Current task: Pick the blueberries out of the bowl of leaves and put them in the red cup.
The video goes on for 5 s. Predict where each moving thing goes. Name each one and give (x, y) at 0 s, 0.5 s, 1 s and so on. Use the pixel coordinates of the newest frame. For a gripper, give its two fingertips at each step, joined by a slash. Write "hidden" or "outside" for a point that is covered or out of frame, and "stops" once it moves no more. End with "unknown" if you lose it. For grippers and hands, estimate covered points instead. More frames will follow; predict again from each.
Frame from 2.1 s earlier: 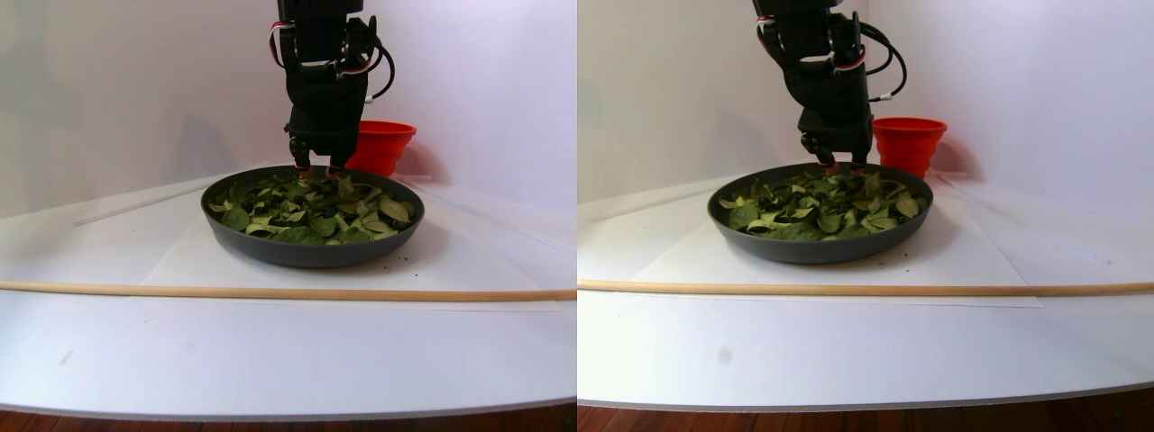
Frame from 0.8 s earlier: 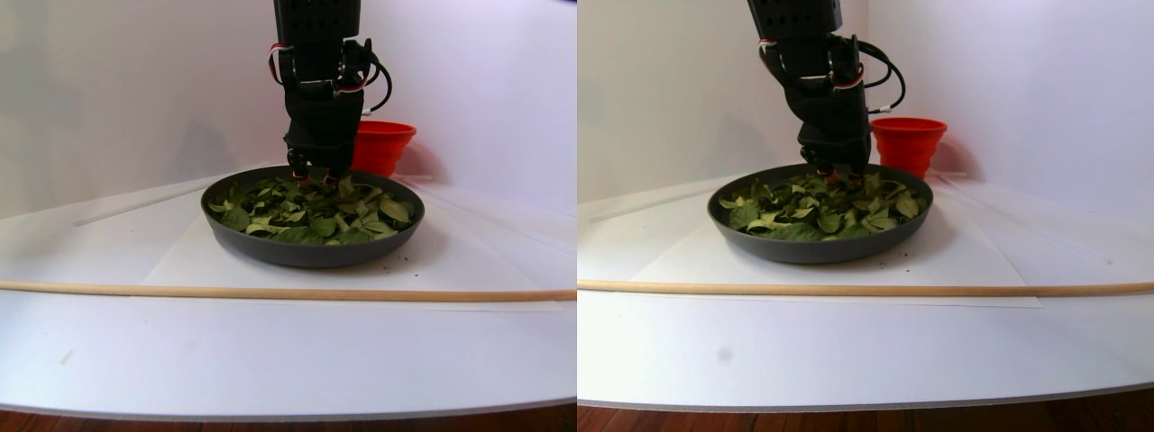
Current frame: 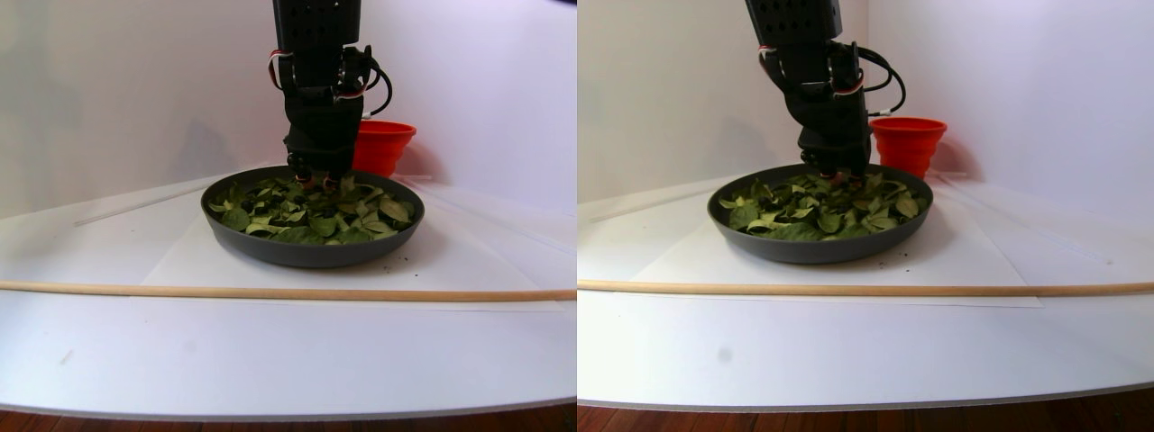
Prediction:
blueberry: hidden hidden (321, 187) (325, 176) (325, 166) (328, 151) (336, 139) (344, 134) (357, 114) (366, 104) hidden
black robot gripper: (303, 189)/(335, 187) (310, 189)/(330, 187) (314, 187)/(328, 185) (317, 176)/(334, 175) (317, 168)/(334, 166) (319, 153)/(336, 151) (327, 141)/(344, 139) (335, 136)/(353, 132) (348, 117)/(365, 112) (357, 107)/(373, 103) (359, 110)/(378, 107)

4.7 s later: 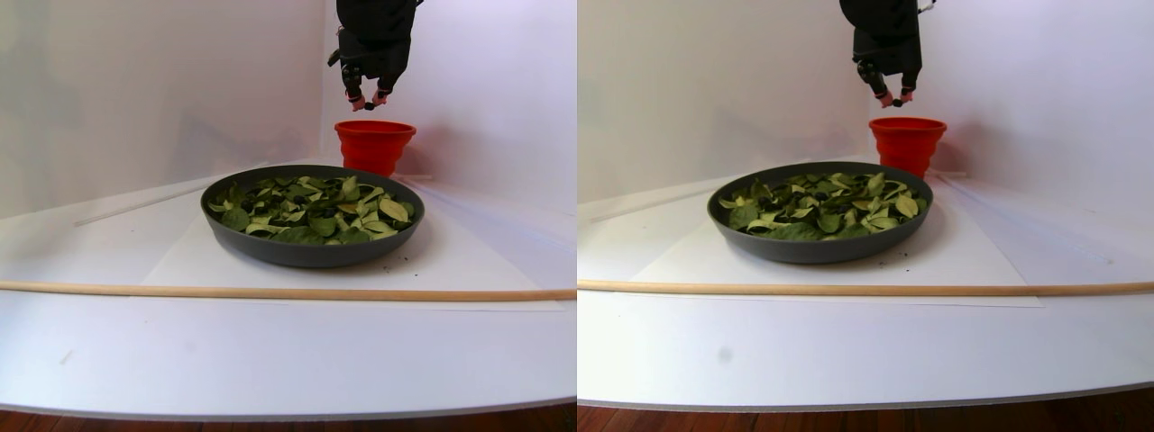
black robot gripper: (361, 106)/(377, 103) (357, 113)/(379, 109) (349, 116)/(374, 112) (333, 118)/(359, 115) (320, 129)/(346, 127) (307, 141)/(334, 139) (299, 153)/(327, 151) (291, 160)/(320, 159) (285, 169)/(314, 169) (284, 185)/(315, 183) (285, 194)/(317, 193)

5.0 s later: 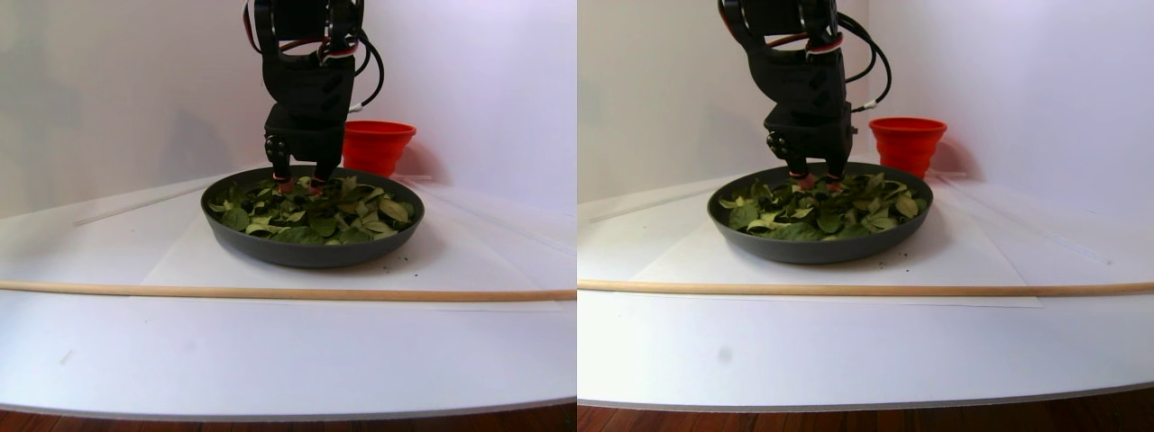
blueberry: hidden hidden hidden hidden hidden hidden (312, 188) (316, 171) (327, 158) (340, 150) (350, 135)
black robot gripper: (285, 194)/(317, 193) (287, 198)/(319, 196) (288, 202)/(321, 200) (290, 203)/(319, 202) (295, 203)/(317, 202) (298, 201)/(317, 199) (301, 188)/(321, 186) (305, 173)/(325, 171) (317, 161)/(337, 159) (329, 154)/(349, 151) (340, 139)/(359, 135)

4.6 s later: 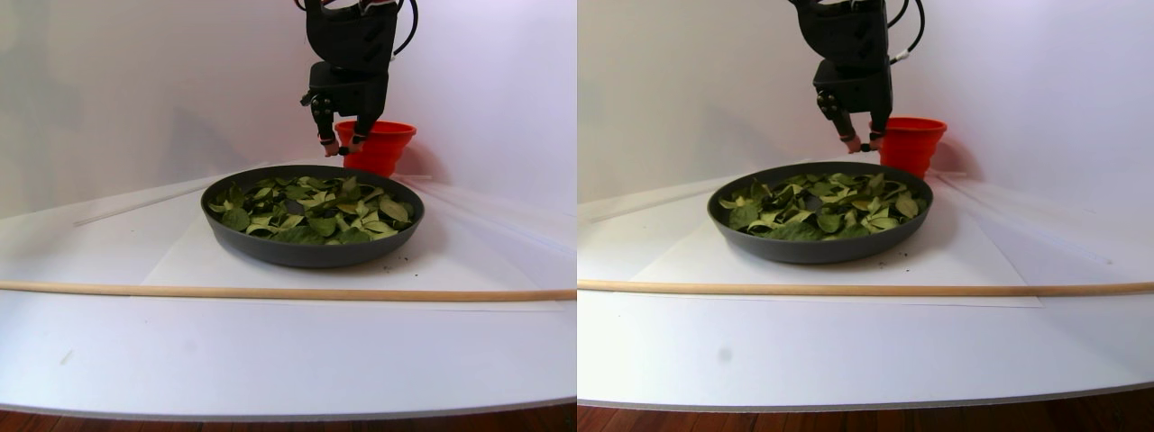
blueberry: (343, 149) (352, 131) (362, 113) (369, 105) (373, 112) hidden hidden hidden hidden hidden hidden
black robot gripper: (332, 153)/(352, 149) (342, 135)/(361, 131) (353, 117)/(371, 113) (360, 109)/(378, 105) (364, 115)/(382, 111) (362, 118)/(383, 114) (352, 116)/(376, 113) (337, 115)/(361, 111) (316, 120)/(342, 116) (302, 131)/(329, 128) (288, 141)/(315, 140)

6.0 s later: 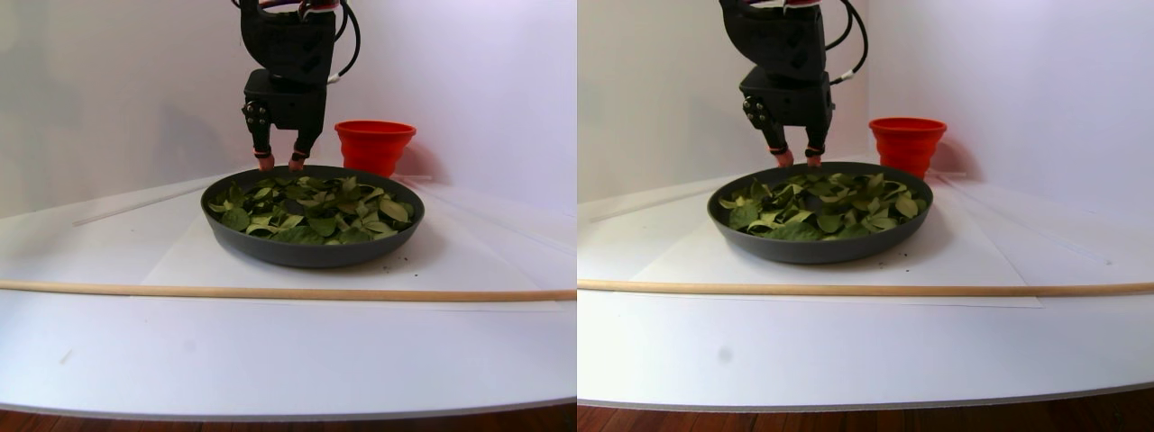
blueberry: hidden hidden hidden hidden hidden hidden hidden hidden (295, 193) (303, 184) (316, 179)
green leaf: (296, 202) (296, 202) (296, 202) (296, 202) (296, 202) (296, 202) (296, 202) (297, 202) (302, 199) (310, 192) (323, 188)
black robot gripper: (267, 169)/(294, 169) (267, 178)/(295, 177) (267, 186)/(297, 184) (267, 191)/(298, 189) (269, 197)/(298, 195) (271, 200)/(298, 198) (276, 201)/(295, 199) (279, 199)/(296, 198) (284, 193)/(303, 191) (292, 185)/(312, 183) (305, 181)/(325, 179)

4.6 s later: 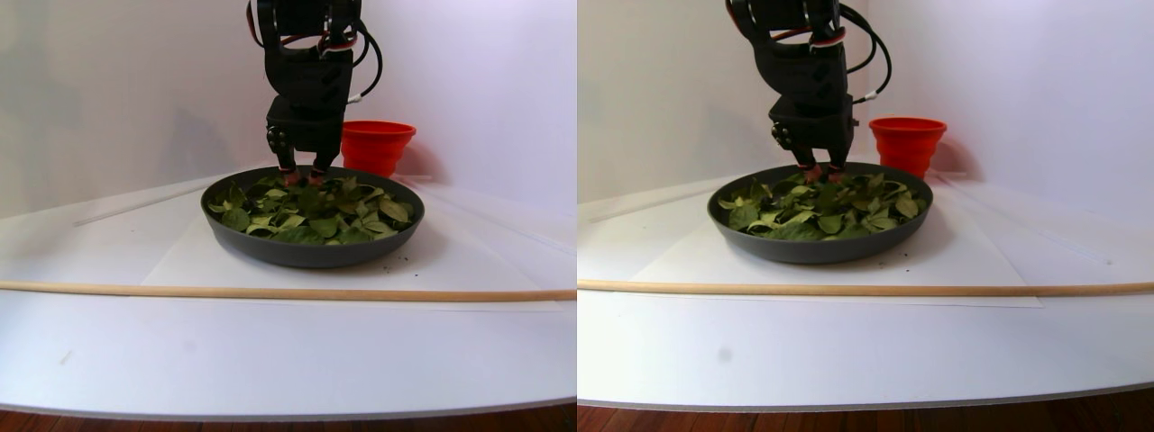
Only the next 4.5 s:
blueberry: (305, 182) (319, 178) (331, 166) (342, 146) (348, 135) (358, 118) (367, 109) (372, 114) hidden hidden
green leaf: (312, 191) (326, 187) (340, 175) (349, 157) (357, 147) (367, 130) (376, 118) (381, 125) (380, 134) (376, 141)
black robot gripper: (294, 184)/(314, 182) (308, 180)/(328, 178) (322, 167)/(341, 165) (333, 148)/(351, 144) (339, 137)/(358, 134) (349, 120)/(367, 116) (358, 111)/(376, 105) (362, 116)/(381, 112) (359, 124)/(382, 121) (353, 130)/(381, 127)

